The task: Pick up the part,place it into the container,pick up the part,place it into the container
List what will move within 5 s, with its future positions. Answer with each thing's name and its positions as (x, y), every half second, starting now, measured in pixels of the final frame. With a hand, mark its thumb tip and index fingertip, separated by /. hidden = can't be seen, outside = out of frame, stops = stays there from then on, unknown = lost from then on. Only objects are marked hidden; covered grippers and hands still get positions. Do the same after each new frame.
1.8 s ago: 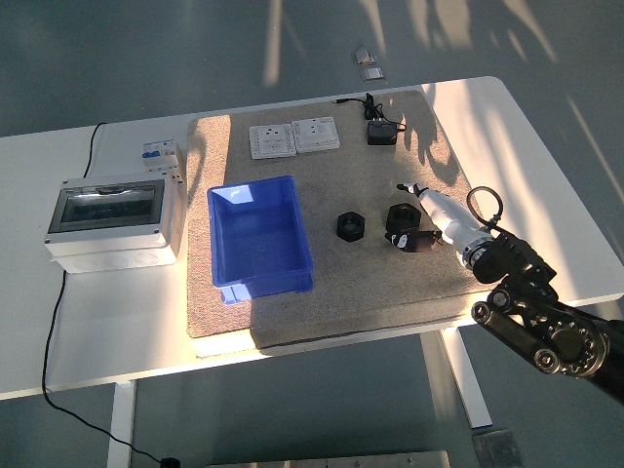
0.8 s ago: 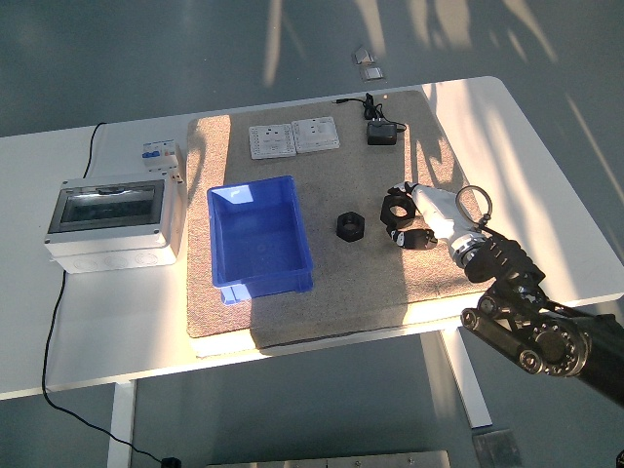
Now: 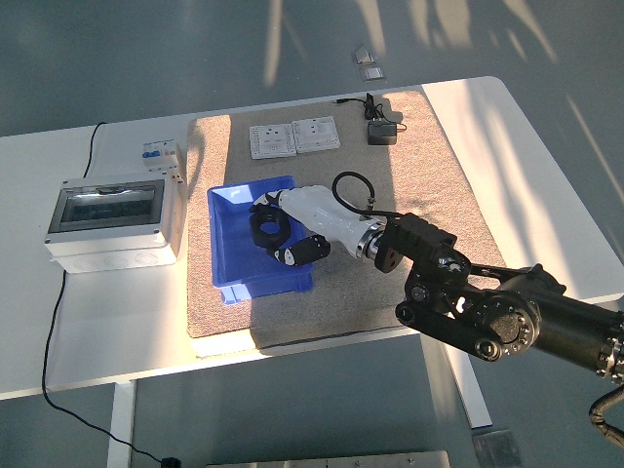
large black hex nut: (270, 227) (276, 228) (241, 268) (251, 261) stops
small black hex nut: hidden hidden (351, 226) (351, 226) (356, 223) (357, 224) (359, 226) (355, 234) (348, 242) stops
white and black robot hand: (268, 251)/(251, 209) (275, 251)/(257, 210) (269, 227)/(260, 184) (328, 226)/(333, 188) (328, 250)/(336, 204) (333, 245)/(338, 203) (343, 235)/(340, 208) (352, 216)/(337, 203) (356, 199)/(337, 186) (355, 204)/(346, 174) (346, 236)/(355, 179)

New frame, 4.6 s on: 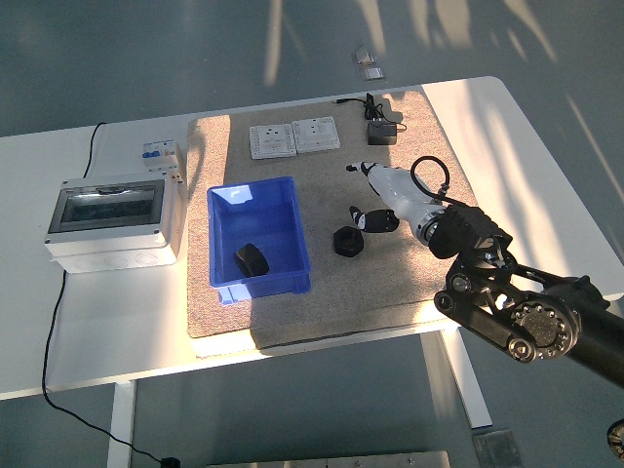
small black hex nut: (348, 242) (348, 242) (348, 242) (348, 241) (345, 221) (294, 212) (259, 236) (276, 254) (279, 258) stops
white and black robot hand: (351, 208)/(347, 168) (345, 243)/(357, 182) (340, 256)/(350, 201) (341, 255)/(345, 216) (338, 235)/(340, 203) (289, 229)/(285, 193) (258, 255)/(246, 218) (276, 252)/(249, 211) (359, 178)/(346, 145) (451, 163)/(449, 141) (529, 166)/(533, 154)

